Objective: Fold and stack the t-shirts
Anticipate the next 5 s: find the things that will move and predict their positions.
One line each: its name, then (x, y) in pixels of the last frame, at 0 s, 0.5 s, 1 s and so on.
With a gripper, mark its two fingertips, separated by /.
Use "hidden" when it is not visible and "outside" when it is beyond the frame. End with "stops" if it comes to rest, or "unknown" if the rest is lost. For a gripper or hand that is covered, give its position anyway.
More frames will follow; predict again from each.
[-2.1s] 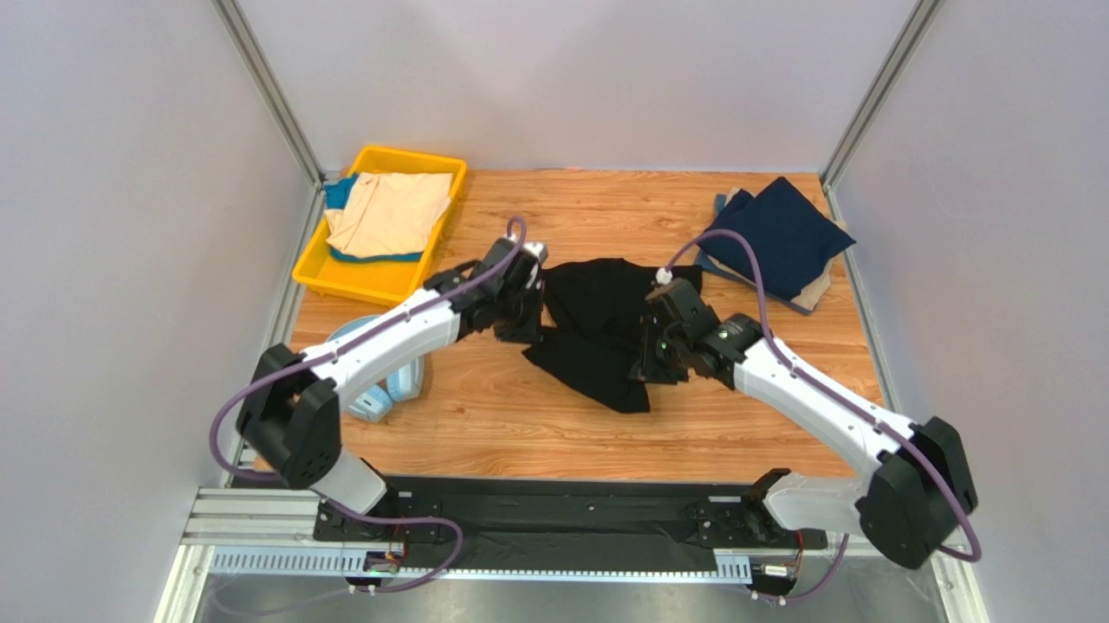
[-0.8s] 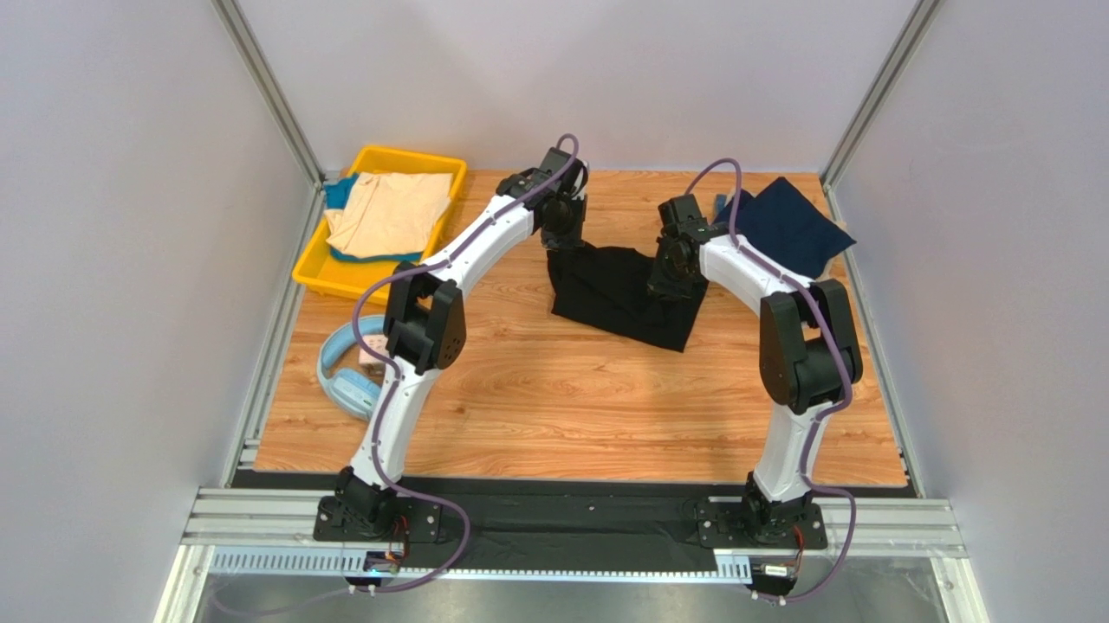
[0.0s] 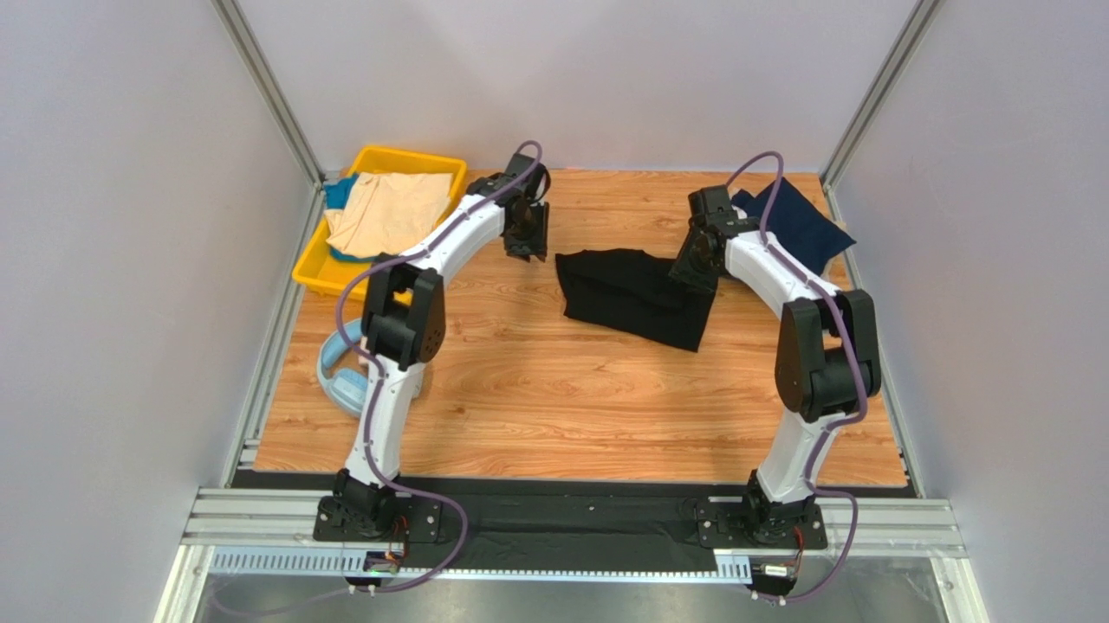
black t-shirt: (639, 296) (639, 296) (639, 296) (639, 297) (636, 308) (612, 340) (600, 344) (600, 346) (603, 368) (584, 376) (584, 376)
robot's left gripper: (533, 258)/(545, 258) (581, 268)/(592, 270) (592, 295)/(602, 297) (593, 307)/(601, 308) (586, 321)/(593, 323) (560, 367)/(567, 369) (554, 329)/(565, 332) (556, 331)/(565, 334) (549, 363)/(552, 364) (523, 361)/(535, 364) (487, 388)/(510, 388)
robot's right gripper: (678, 281)/(690, 287) (678, 265)/(693, 270) (639, 296)/(651, 299) (625, 286)/(632, 287) (642, 257)/(647, 258) (669, 270)/(674, 270) (643, 296)/(649, 297) (632, 331)/(634, 331) (639, 344)/(639, 344) (651, 314)/(685, 318) (646, 353)/(677, 358)

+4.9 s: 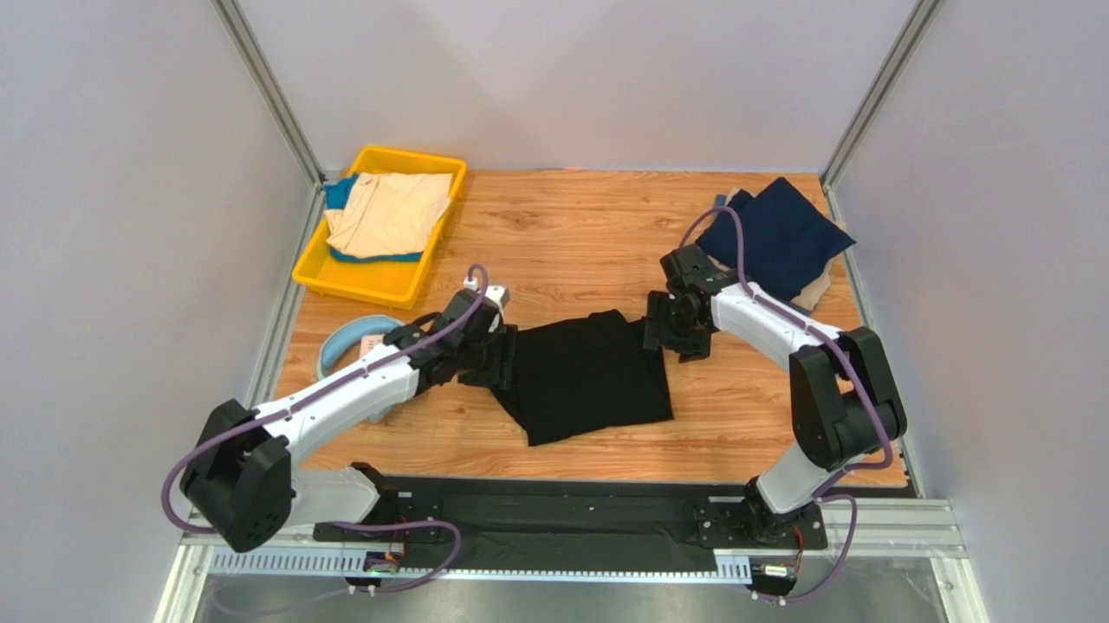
black t-shirt: (584, 376) (584, 376) (580, 377) (581, 375) (584, 372) (581, 372) (572, 376) (570, 378) (567, 381) (578, 367) (598, 320)
robot's left gripper: (493, 377)/(517, 379) (487, 415)/(509, 411) (507, 410)/(528, 405) (510, 392)/(532, 389) (505, 390)/(526, 388) (506, 392)/(526, 390) (505, 392)/(525, 390) (505, 392)/(525, 391) (505, 392)/(525, 391) (498, 393)/(520, 391) (487, 395)/(510, 394)
robot's right gripper: (649, 352)/(680, 358) (633, 349)/(658, 363) (614, 351)/(634, 366) (642, 354)/(671, 368) (634, 348)/(661, 362) (618, 347)/(642, 361) (607, 365)/(616, 369) (592, 362)/(613, 374) (594, 380)/(595, 381) (616, 364)/(618, 365) (628, 306)/(631, 307)

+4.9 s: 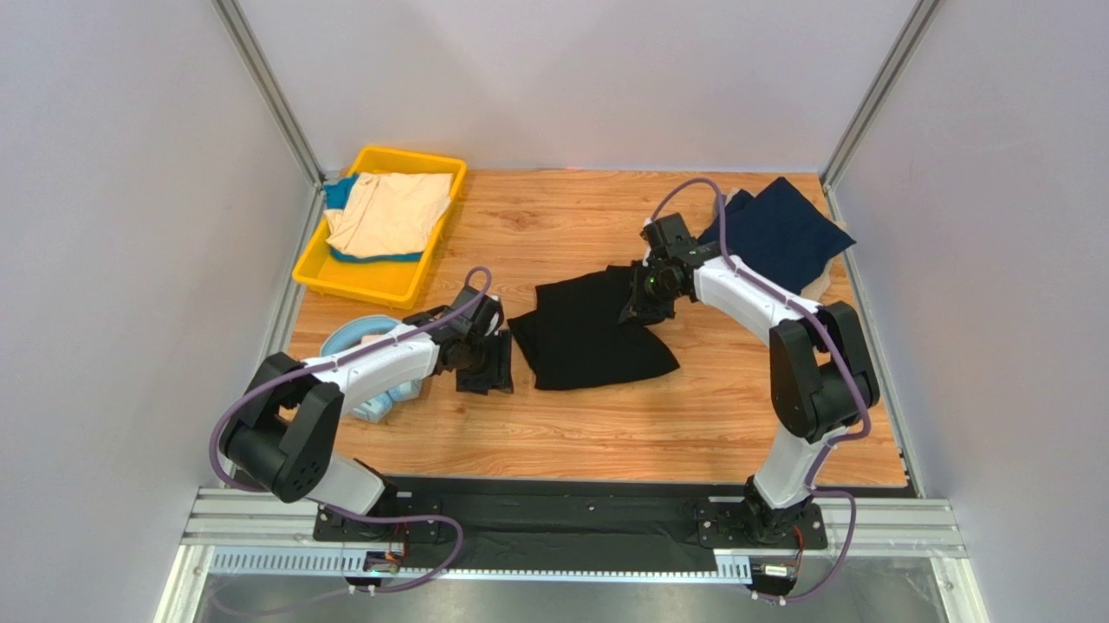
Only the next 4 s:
black t-shirt: (593, 332) (613, 279) (687, 234) (742, 220) (767, 225) (768, 237) (773, 240) stops
robot's right gripper: (626, 322)/(629, 323) (644, 261)/(647, 261) (705, 216)/(708, 216) (767, 205)/(770, 206) (807, 223)/(810, 225) (802, 235)/(805, 237) (810, 226)/(837, 245) (780, 233)/(807, 252) (648, 300)/(680, 305)

